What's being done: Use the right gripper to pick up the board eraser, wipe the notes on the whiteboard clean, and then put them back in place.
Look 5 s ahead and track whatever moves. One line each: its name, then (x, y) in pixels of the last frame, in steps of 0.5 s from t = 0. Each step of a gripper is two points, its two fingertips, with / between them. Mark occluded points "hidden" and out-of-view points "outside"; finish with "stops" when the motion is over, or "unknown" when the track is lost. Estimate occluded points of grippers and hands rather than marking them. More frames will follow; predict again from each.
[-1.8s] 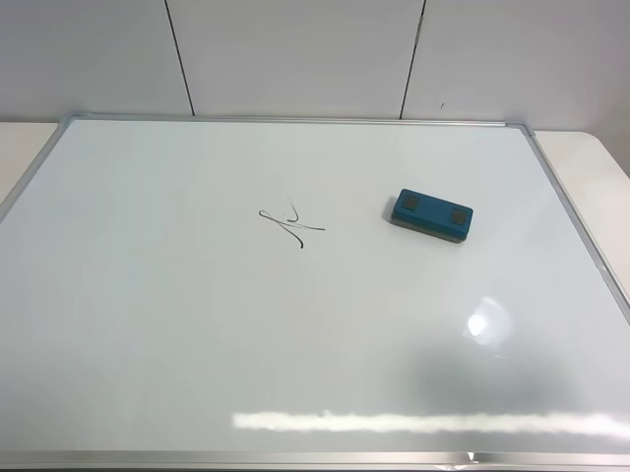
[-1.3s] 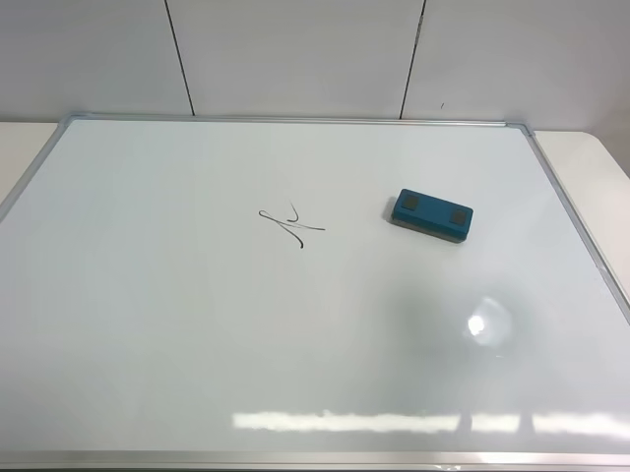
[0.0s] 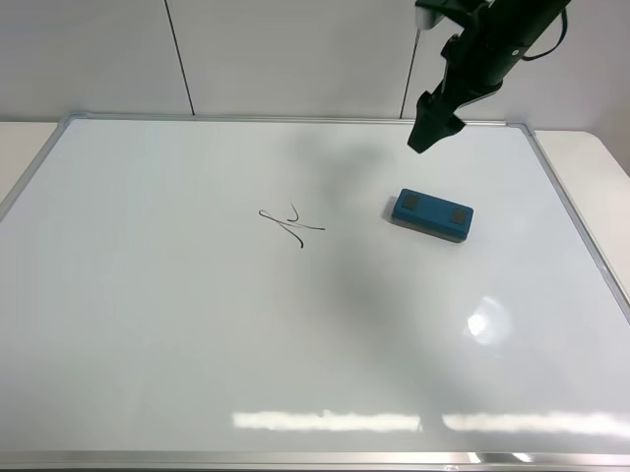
blue board eraser: (432, 215) (432, 215) (432, 215) (432, 215) (432, 215) (432, 215) (432, 215) (435, 215) (424, 201) (379, 203) (313, 235)
black robot gripper: (415, 150)/(440, 128) (409, 179)/(434, 155) (403, 208)/(428, 183) (402, 219)/(427, 194) (406, 219)/(429, 194) (408, 233)/(431, 205) (412, 233)/(435, 206) (420, 223)/(433, 204) (407, 206)/(421, 187) (355, 201)/(373, 183) (284, 232)/(311, 215)

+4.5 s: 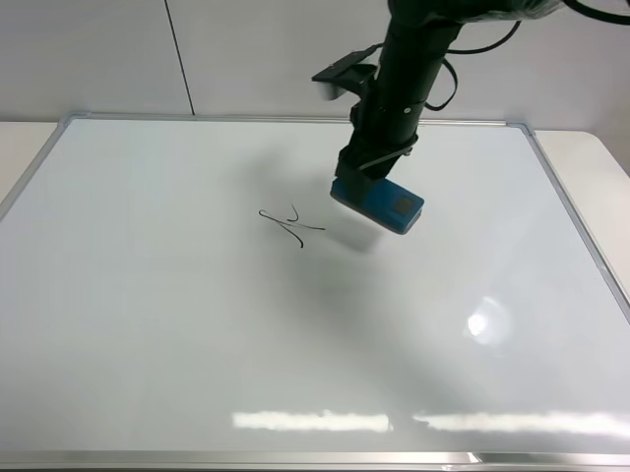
blue board eraser: (377, 203) (313, 236) (305, 250) (310, 237) (320, 225) (283, 230) (249, 228) (273, 214) (331, 196) (377, 161) (442, 180)
black robot gripper: (352, 201)/(371, 183) (284, 234)/(311, 216) (278, 249)/(307, 232) (284, 235)/(314, 220) (296, 222)/(326, 209) (258, 227)/(290, 215) (224, 226)/(255, 215) (249, 211)/(281, 201) (309, 191)/(341, 183) (351, 158)/(387, 147) (414, 175)/(453, 164)

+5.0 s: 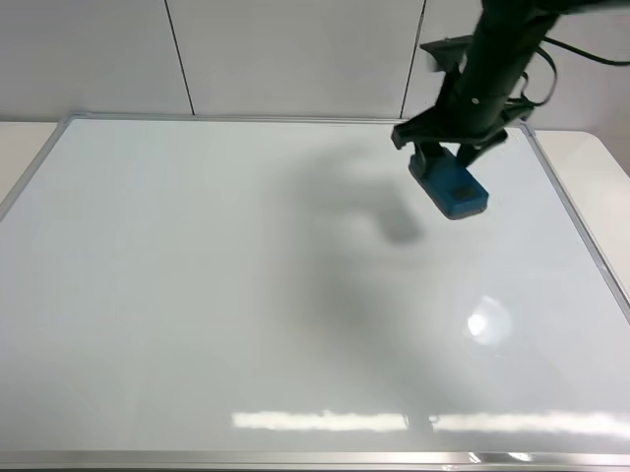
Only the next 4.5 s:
blue board eraser: (448, 182) (550, 262) (504, 265) stops
black robot gripper: (419, 177)/(459, 166) (520, 251)/(561, 245) (480, 253)/(518, 248) (475, 253)/(515, 248) (461, 254)/(529, 248) (467, 222)/(530, 220) (499, 141)/(529, 147) outside outside outside

